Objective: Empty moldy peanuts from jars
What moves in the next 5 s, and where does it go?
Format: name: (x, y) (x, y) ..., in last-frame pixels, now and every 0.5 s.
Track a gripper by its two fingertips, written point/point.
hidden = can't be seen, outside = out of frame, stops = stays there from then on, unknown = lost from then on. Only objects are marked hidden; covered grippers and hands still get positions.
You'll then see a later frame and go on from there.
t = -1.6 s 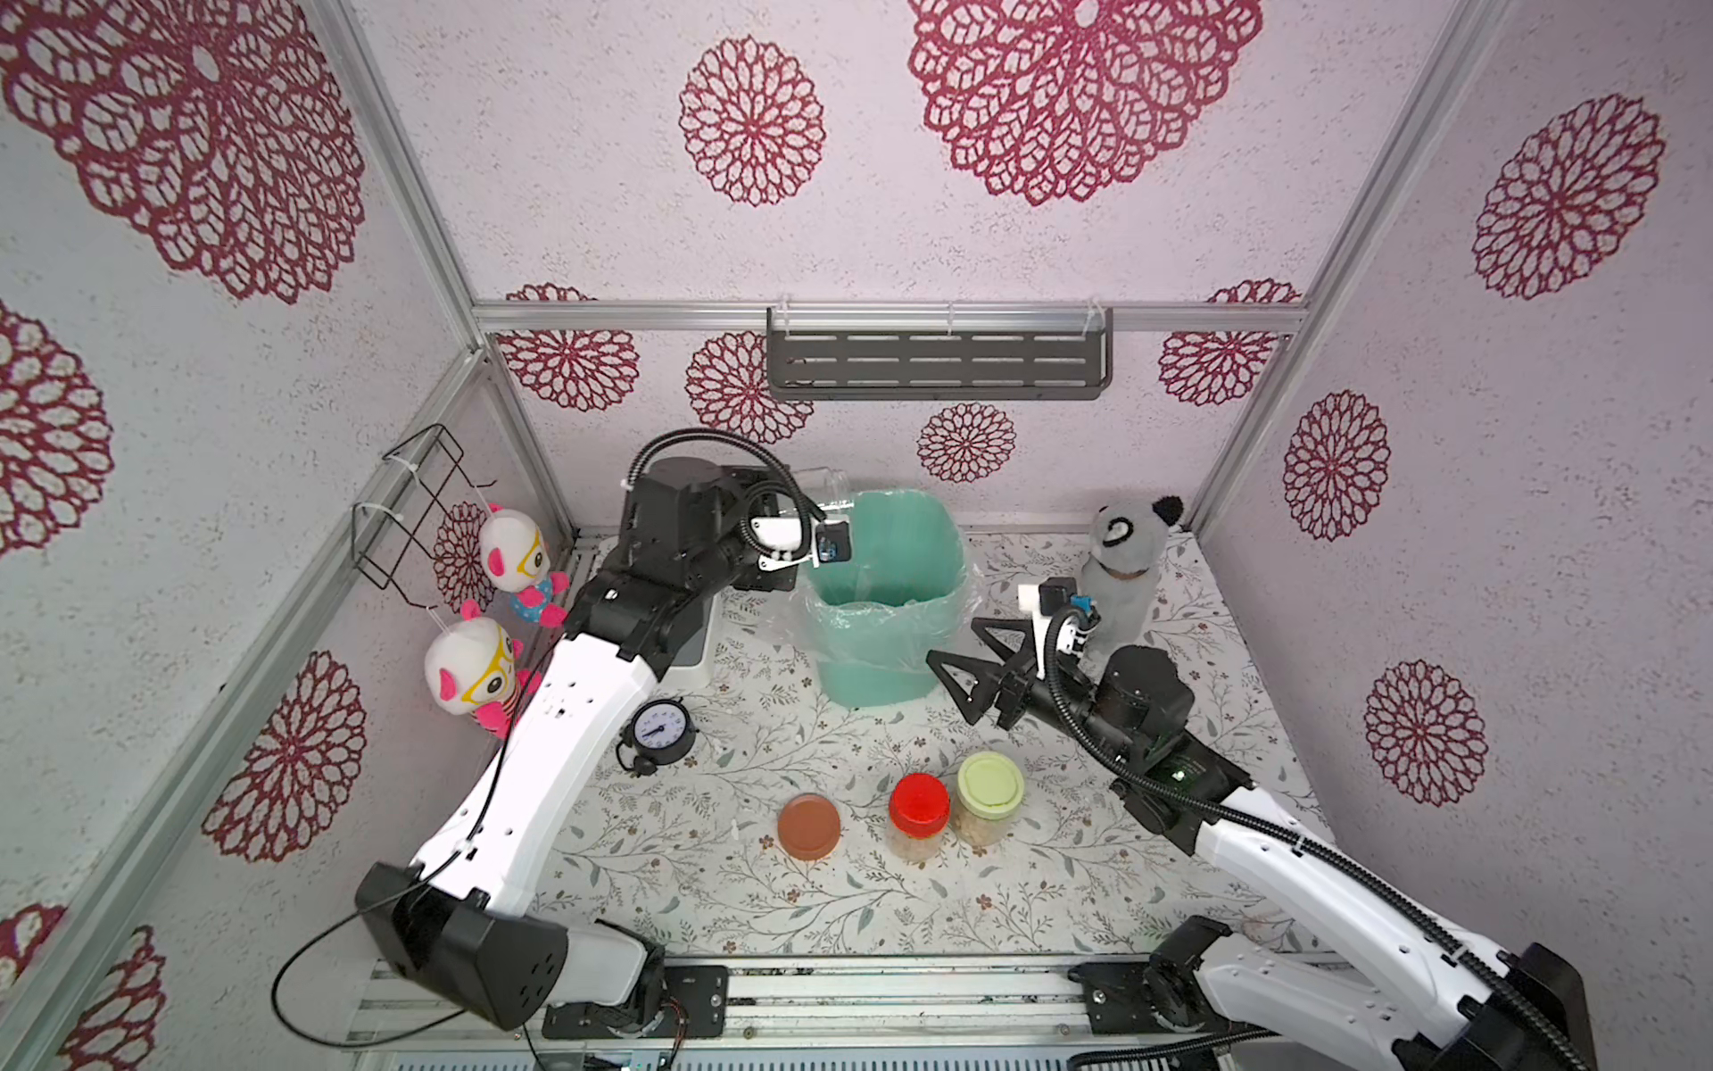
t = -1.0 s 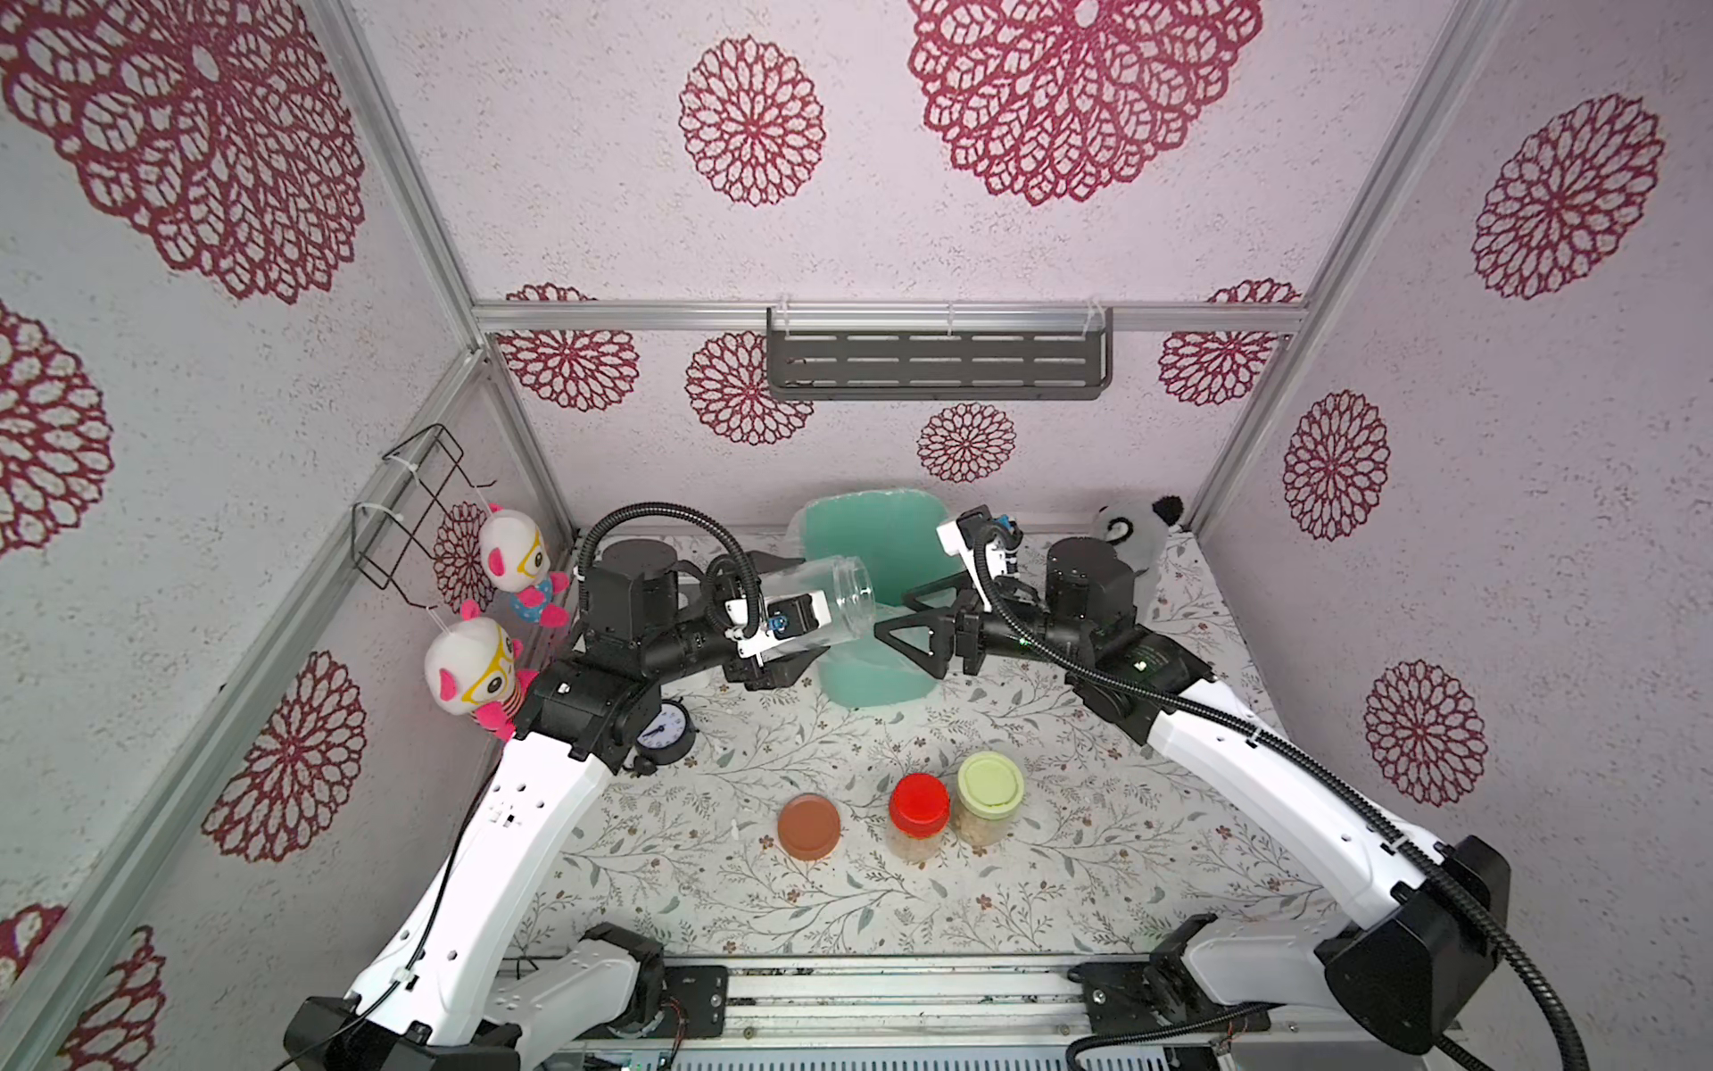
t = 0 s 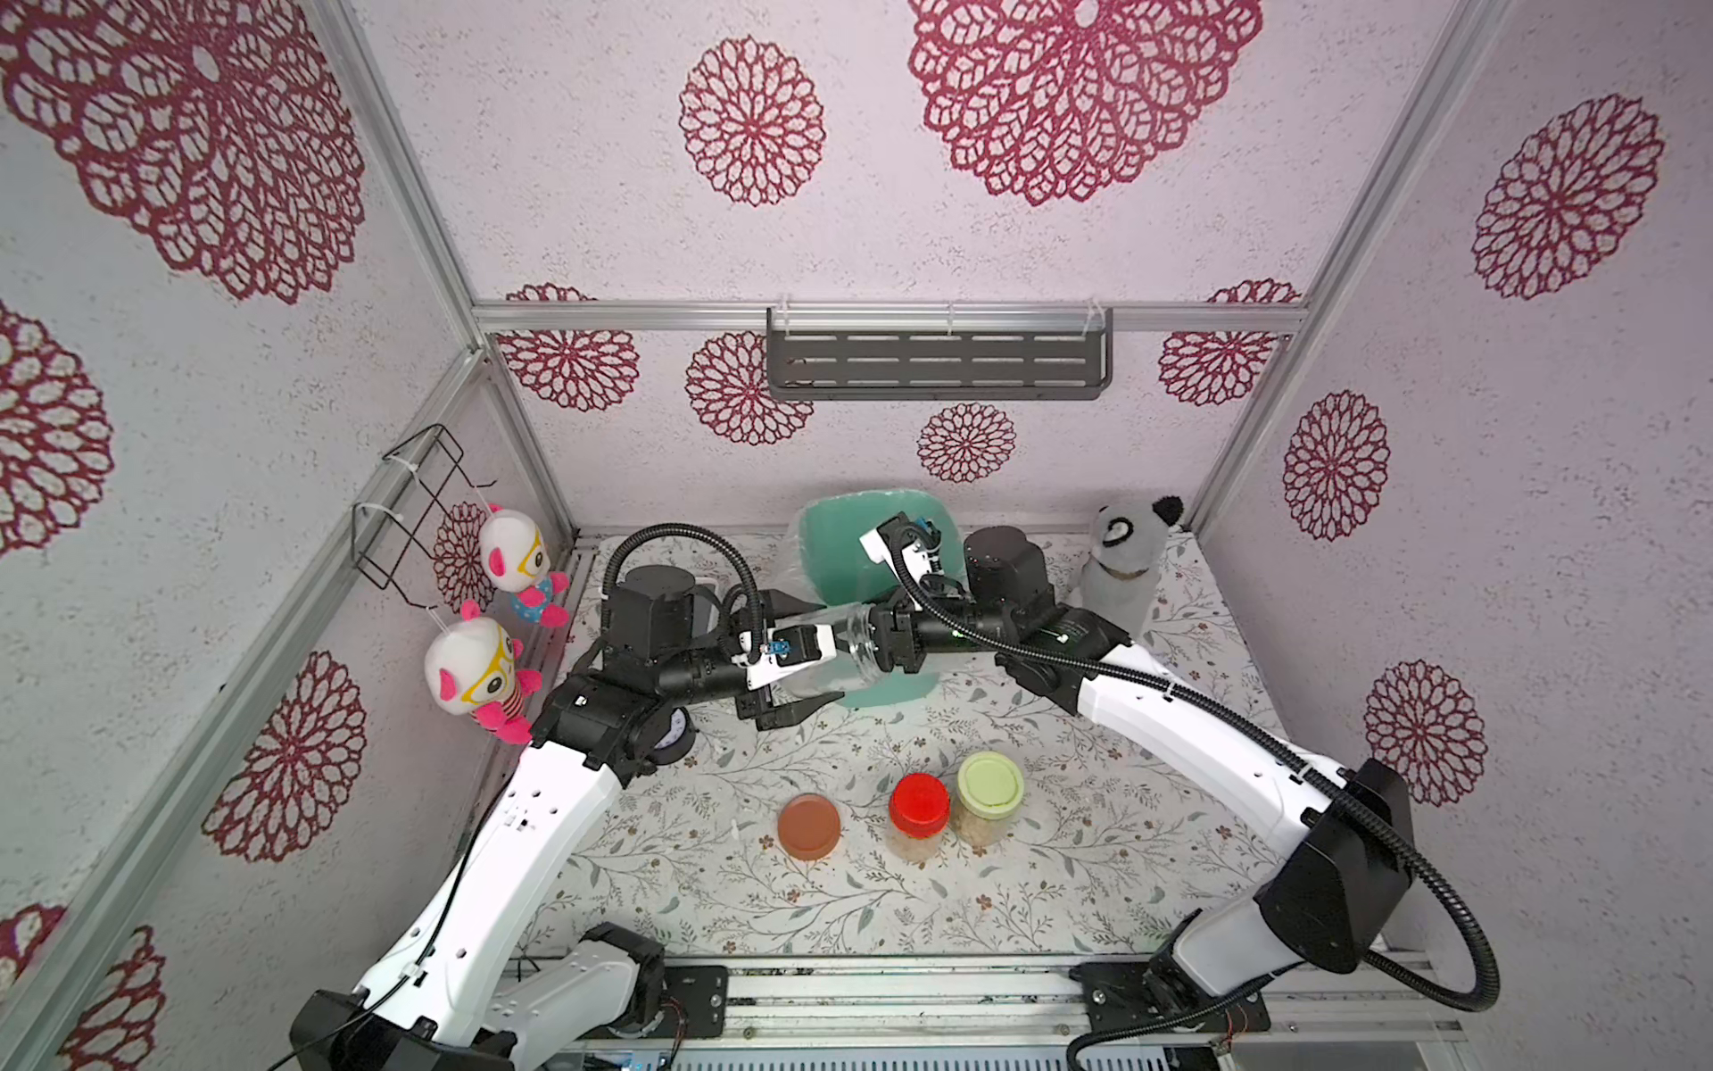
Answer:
empty clear jar: (832, 645) (841, 644) (849, 643) (841, 657) (811, 693) (795, 721) (801, 736) stops
robot's left gripper: (824, 613)/(840, 691) (824, 609)/(842, 687) (816, 608)/(839, 691) (772, 609)/(808, 685) (674, 621)/(745, 667) (599, 650)/(684, 663) (593, 664)/(677, 673) (597, 666)/(680, 676) (599, 669)/(683, 680) (626, 662)/(707, 690) (659, 671)/(732, 711)
robot's right gripper: (823, 637)/(835, 624) (828, 637)/(833, 632) (835, 639)/(839, 634) (864, 641)/(870, 636) (838, 670)/(845, 662) (810, 702)/(817, 692) (819, 724)/(825, 714) (817, 724)/(829, 708) (805, 715)/(828, 688) (818, 730)/(872, 676) (884, 794)/(934, 735)

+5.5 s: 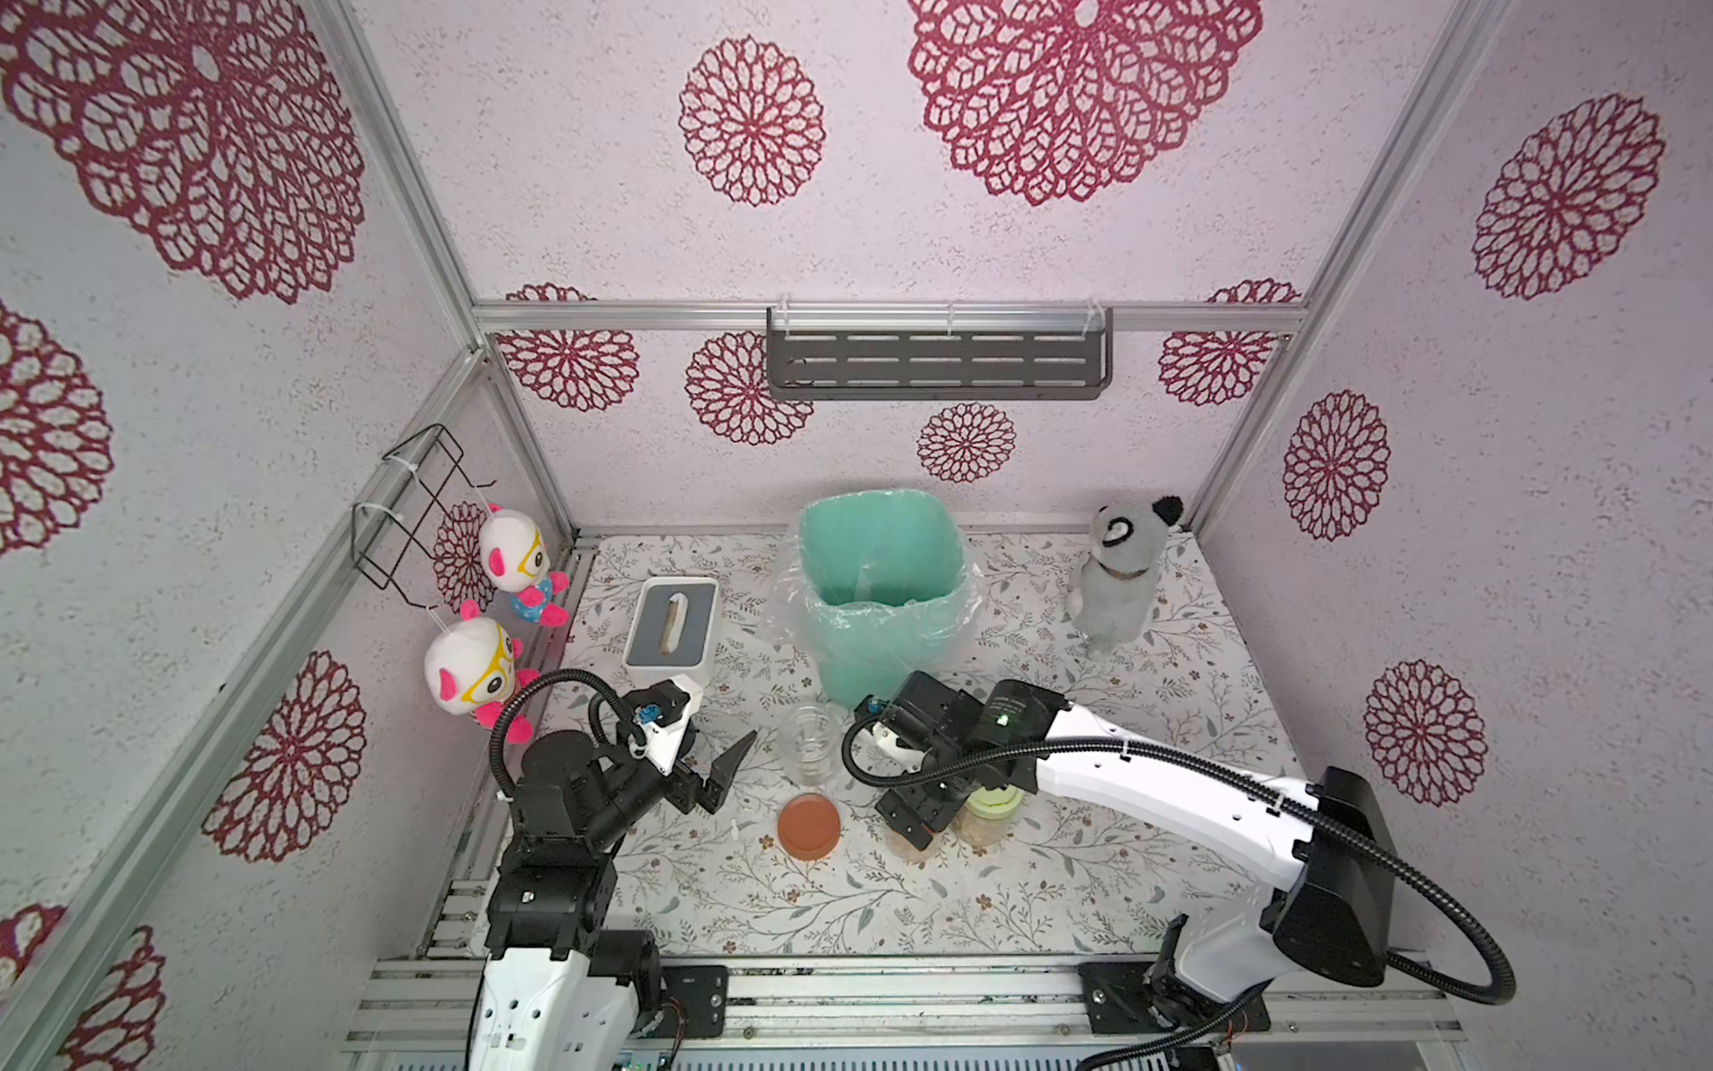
clear peanut jar: (918, 822) (918, 822) (918, 822) (917, 818) (907, 803) (888, 758) (868, 712) (856, 686) (853, 687) (852, 690) (858, 701)
red lid: hidden hidden (918, 800) (917, 796) (912, 781) (904, 737) (896, 693) (889, 666) (883, 663) (880, 663) (888, 675)
robot's left gripper: (692, 688)/(753, 735) (694, 689)/(754, 738) (694, 689)/(754, 738) (694, 690)/(754, 738) (697, 693)/(756, 743) (752, 683)/(798, 748) (805, 677)/(847, 744) (822, 654)/(867, 720) (831, 650)/(874, 713) (839, 662)/(873, 715) (844, 675)/(872, 729)
robot's right gripper: (893, 827)/(937, 770) (895, 821)/(931, 776) (899, 824)/(934, 780) (903, 823)/(934, 784) (896, 799)/(929, 763) (908, 713)/(944, 687) (898, 683)/(930, 659) (874, 667)/(903, 644) (867, 668)/(893, 645) (864, 668)/(889, 645) (878, 694)/(896, 660)

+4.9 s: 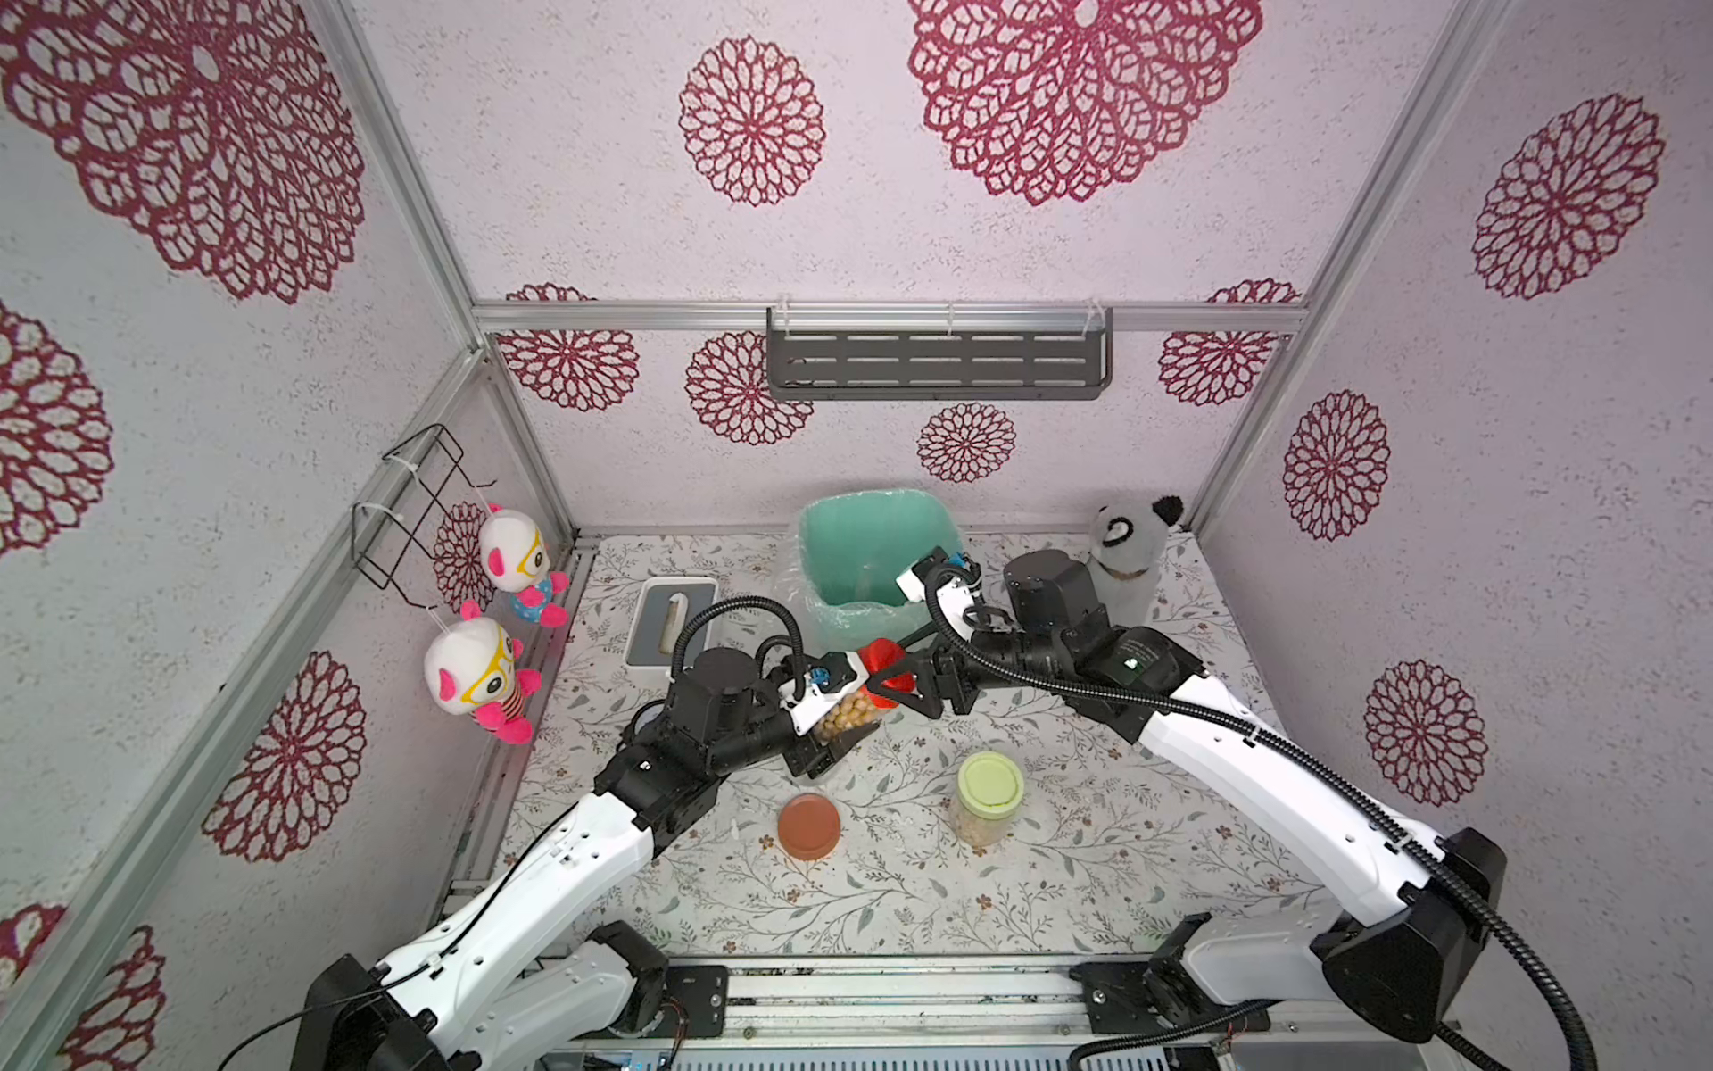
clear peanut jar: (856, 699) (863, 707) (851, 690) (840, 674) (836, 672) (835, 672) (844, 686) (849, 695) (843, 689) (836, 682) (833, 679)
red lid: (886, 672) (899, 687) (886, 667) (870, 646) (865, 643) (865, 643) (877, 659) (885, 670) (878, 662) (868, 654) (863, 649)
robot's right gripper: (872, 683)/(893, 654) (897, 720)/(899, 664) (896, 721)/(904, 648) (885, 655)/(920, 618) (862, 650)/(902, 625) (850, 644)/(881, 624) (859, 660)/(884, 633) (884, 700)/(894, 649) (882, 691)/(896, 619) (871, 640)/(912, 619) (851, 650)/(897, 638)

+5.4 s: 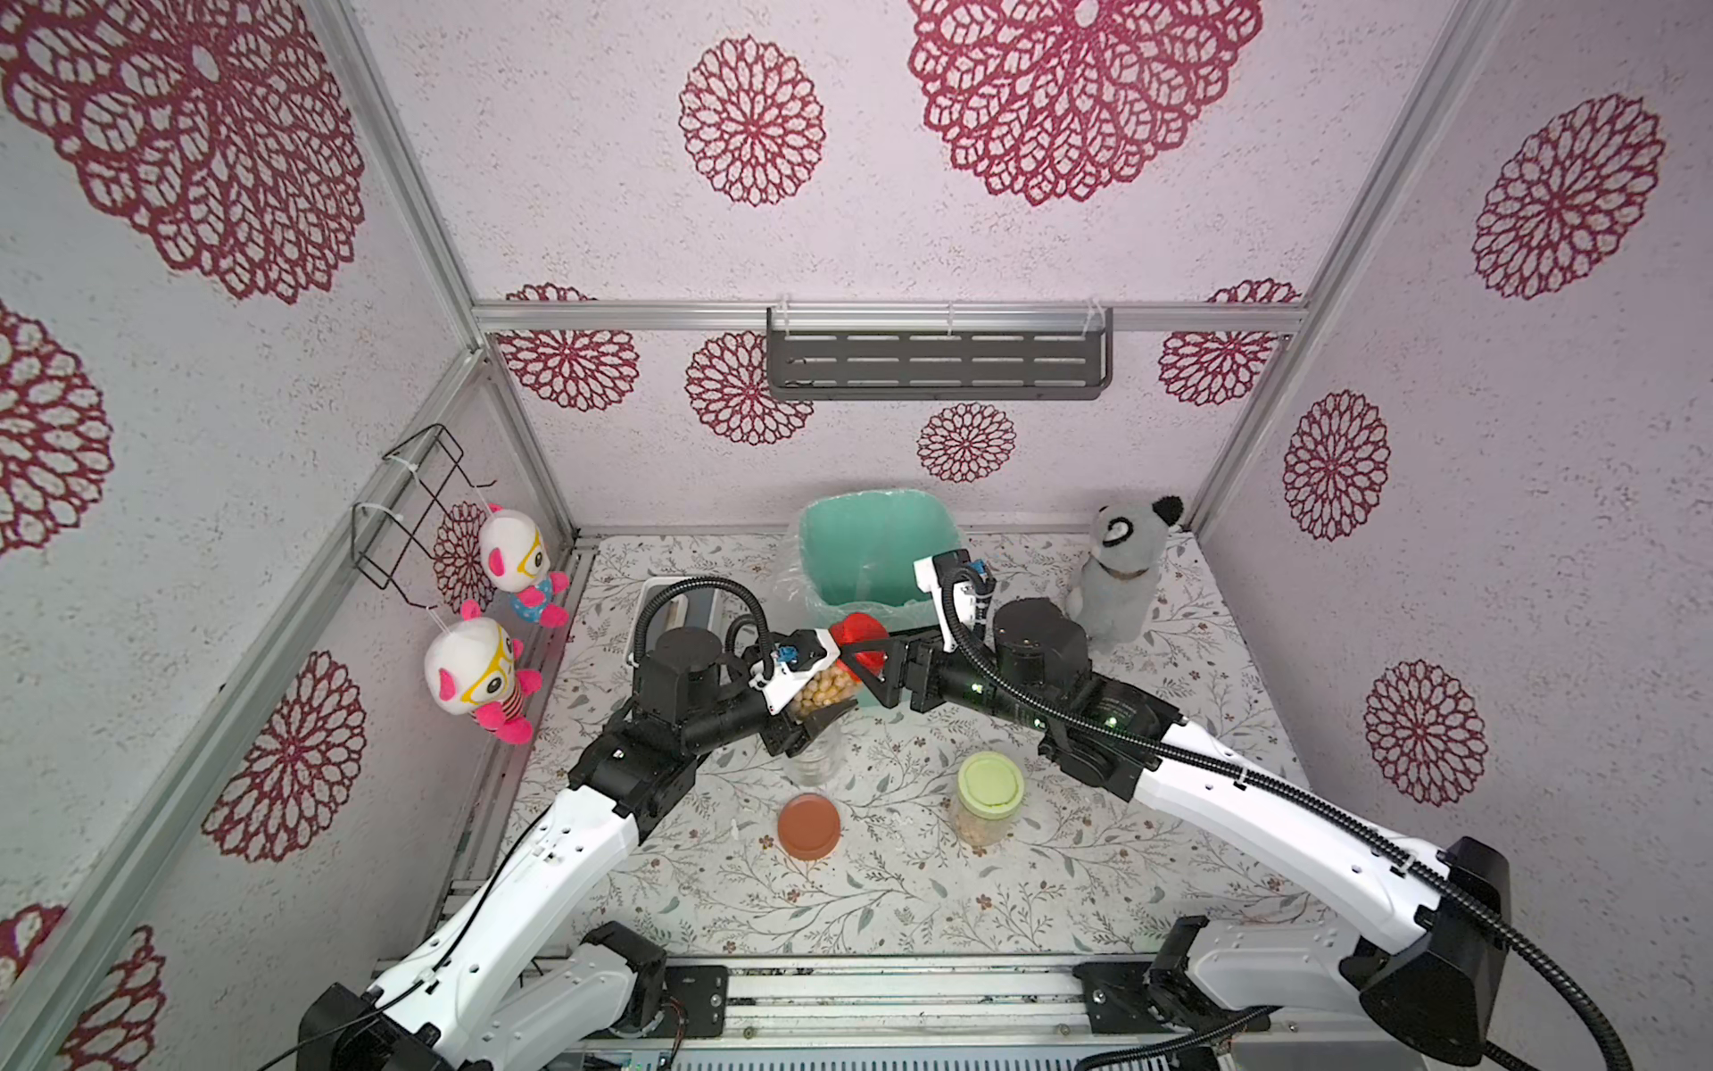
robot's left gripper: (824, 650)/(853, 703) (822, 656)/(851, 708) (839, 673)/(857, 731) (848, 680)/(861, 739) (842, 670)/(859, 727) (834, 659)/(855, 714) (827, 649)/(851, 704) (825, 653)/(849, 709) (844, 670)/(859, 729) (849, 673)/(860, 733) (837, 663)/(853, 721)
robot's right gripper: (843, 649)/(883, 639) (848, 656)/(877, 640) (874, 694)/(885, 650) (887, 703)/(889, 652) (879, 684)/(890, 623) (871, 636)/(908, 596) (842, 642)/(886, 625) (855, 651)/(879, 635) (880, 687)/(890, 644) (889, 699)/(889, 641) (876, 662)/(894, 599)

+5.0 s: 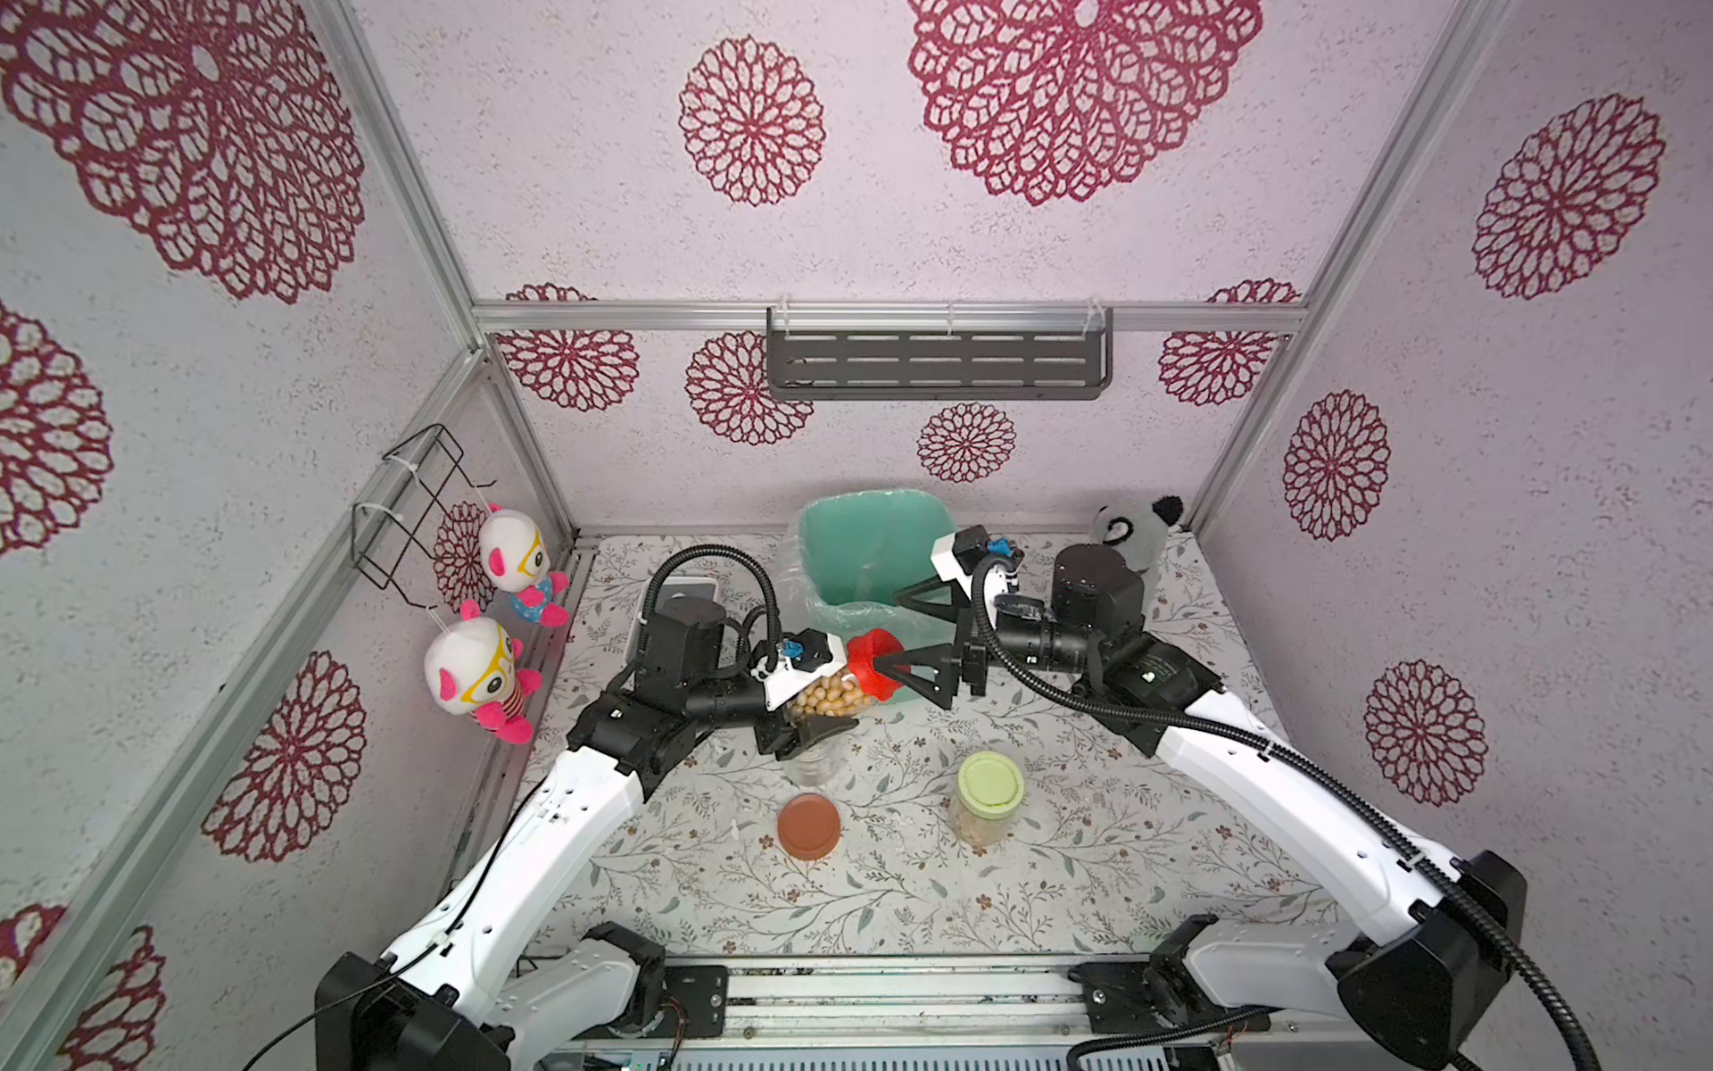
clear peanut jar: (835, 688) (834, 687) (833, 686) (831, 686) (826, 684) (796, 647) (764, 633) (740, 639) stops
red lid: (875, 664) (874, 662) (873, 660) (886, 656) (914, 652) (904, 722) (891, 784) (883, 813) stops
robot's left gripper: (837, 663)/(853, 721) (823, 647)/(846, 703) (820, 648)/(844, 703) (836, 659)/(853, 718) (829, 667)/(845, 725) (784, 617)/(819, 667) (740, 622)/(785, 661) (712, 632)/(761, 666) stops
robot's right gripper: (876, 662)/(894, 599) (857, 628)/(901, 614) (848, 638)/(877, 631) (869, 673)/(891, 640) (901, 670)/(910, 618) (895, 755)/(899, 696) (872, 834)/(881, 779) (866, 843)/(889, 799) (865, 842)/(895, 807) (863, 836)/(894, 803) (852, 829)/(902, 781)

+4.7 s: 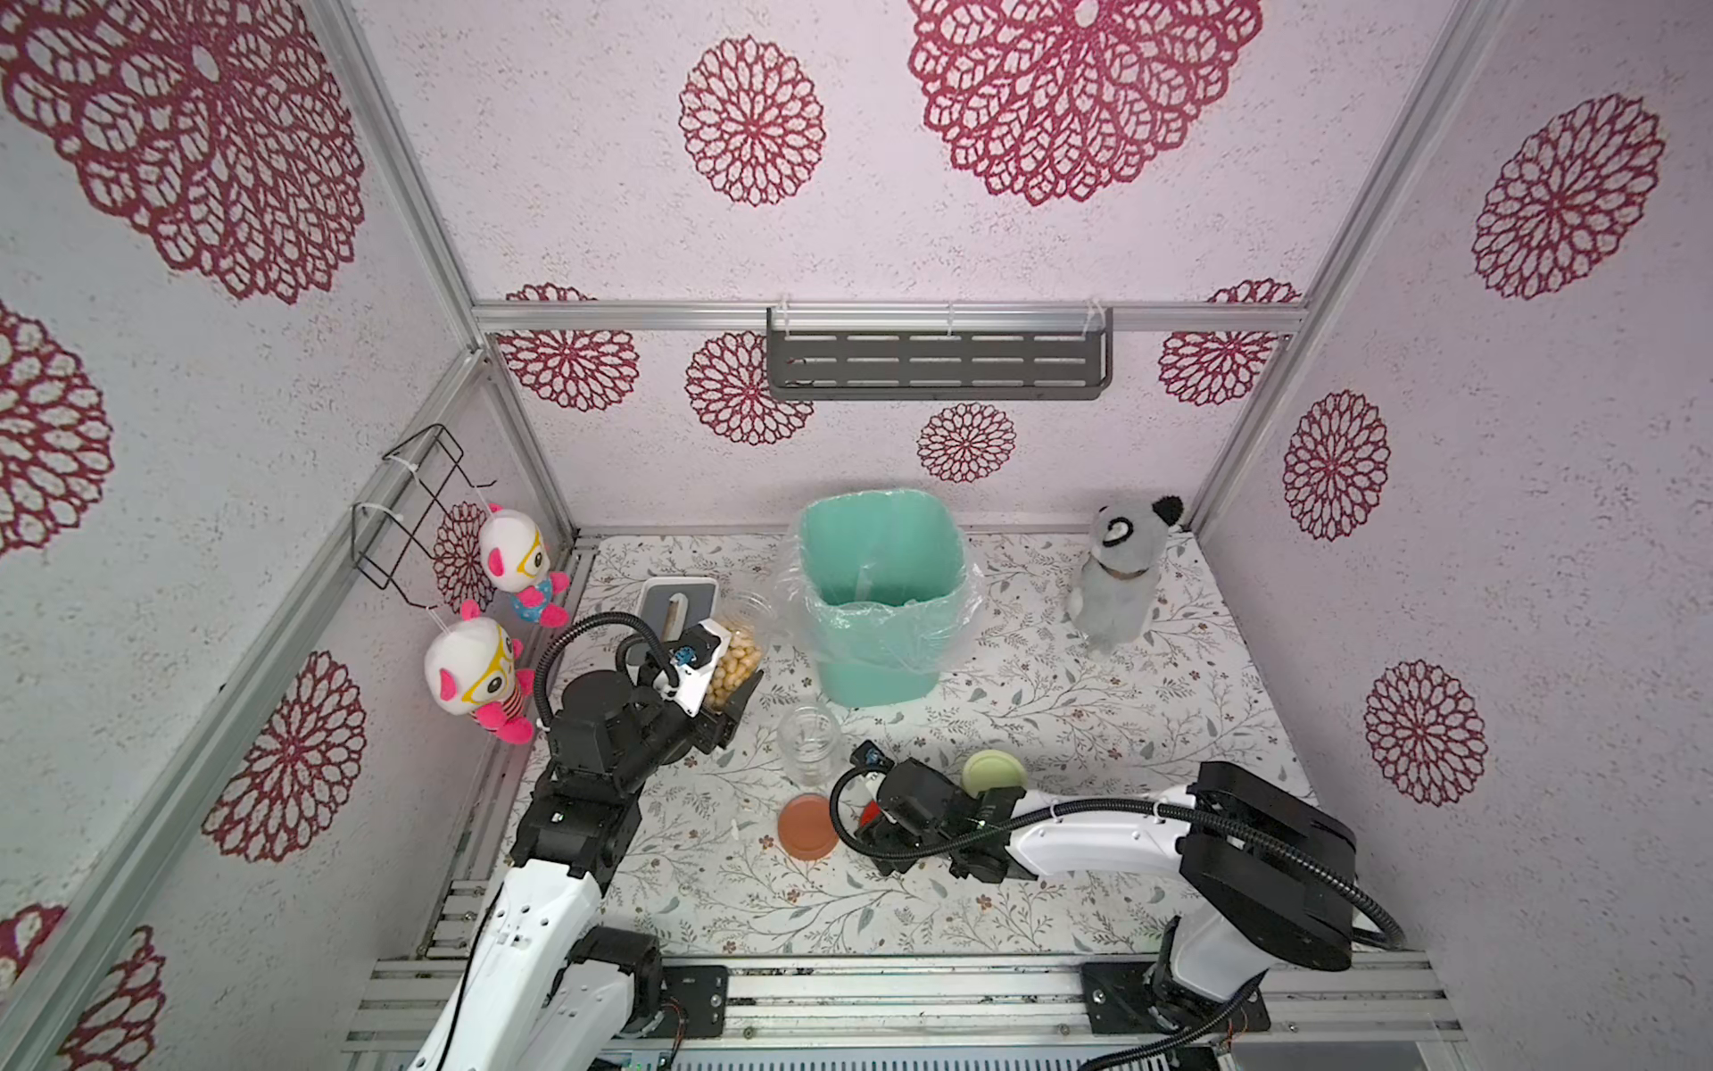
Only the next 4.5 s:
clear peanut jar: (733, 648) (736, 635) (751, 582) (765, 528) (801, 516) (836, 518) (854, 531) (862, 537) (862, 535) (862, 498)
robot's left gripper: (710, 640)/(758, 674) (710, 623)/(758, 660) (722, 560)/(761, 611) (728, 489)/(759, 551) (782, 485)/(792, 546) (810, 486)/(800, 543) (817, 484)/(794, 535) (825, 471)/(797, 520) (833, 479)/(804, 526) (833, 448)/(838, 509)
robot's right gripper: (859, 836)/(900, 796) (841, 807)/(893, 758) (865, 721)/(926, 674) (919, 665)/(984, 628) (931, 662)/(993, 629) (931, 676)/(990, 647) (935, 678)/(995, 652) (936, 677)/(995, 652) (938, 681)/(998, 657) (956, 653)/(1009, 633)

